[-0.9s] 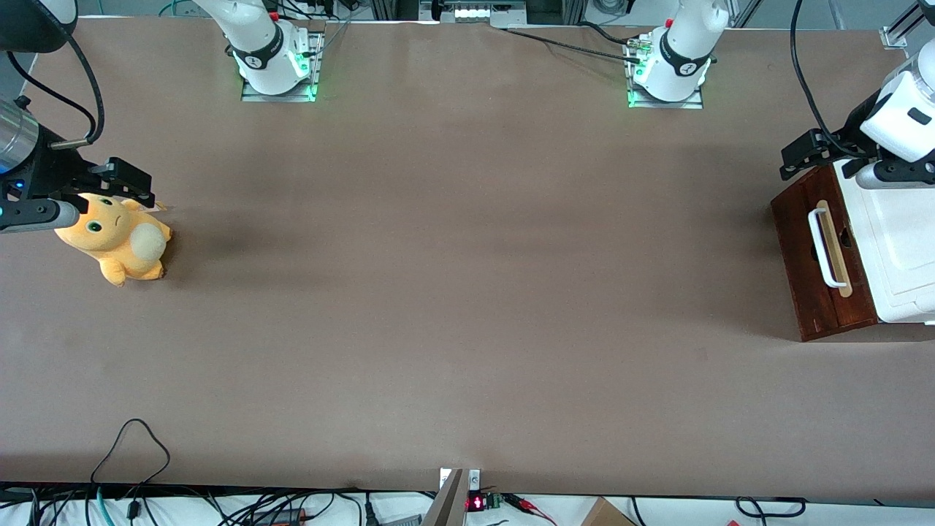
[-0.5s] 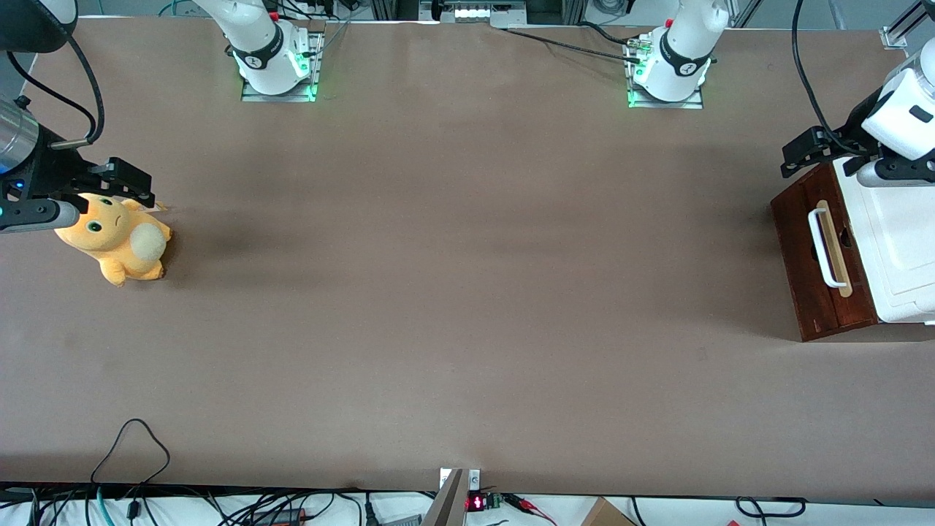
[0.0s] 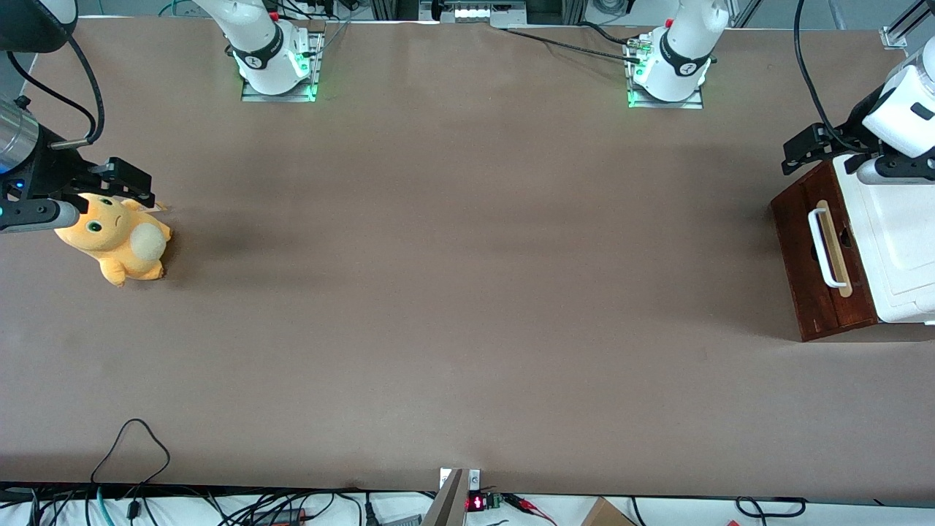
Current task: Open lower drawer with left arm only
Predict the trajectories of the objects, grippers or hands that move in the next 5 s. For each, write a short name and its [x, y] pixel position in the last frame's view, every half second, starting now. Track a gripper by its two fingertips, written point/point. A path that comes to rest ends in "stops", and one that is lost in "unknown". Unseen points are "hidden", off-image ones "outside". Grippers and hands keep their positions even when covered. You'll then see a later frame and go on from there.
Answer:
gripper: [786, 170]/[844, 169] [784, 168]/[843, 167] [780, 182]/[844, 170] [787, 205]/[838, 186] [789, 212]/[828, 200] [796, 217]/[828, 208] [795, 229]/[823, 218] [806, 242]/[833, 232] [814, 244]/[836, 236] [820, 242]/[838, 235] [828, 244]/[842, 240]

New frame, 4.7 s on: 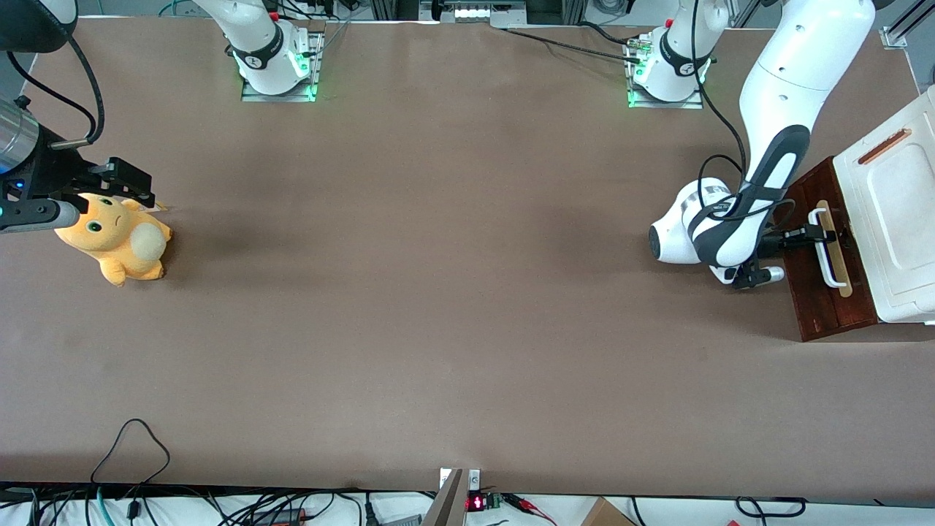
dark wooden drawer with white handle: [871, 245] [871, 245] [871, 245] [870, 246] [855, 246] [841, 247] [826, 248] [814, 248] stops
gripper: [823, 241]/[837, 236] [829, 244]/[843, 239] [831, 244]/[838, 241] [834, 243]/[837, 242] [829, 245]/[832, 243] [804, 247]/[807, 246] [779, 249]/[782, 248] [771, 253]/[781, 249] [755, 259]/[783, 249] [733, 256]/[784, 245] [736, 219]/[794, 216]

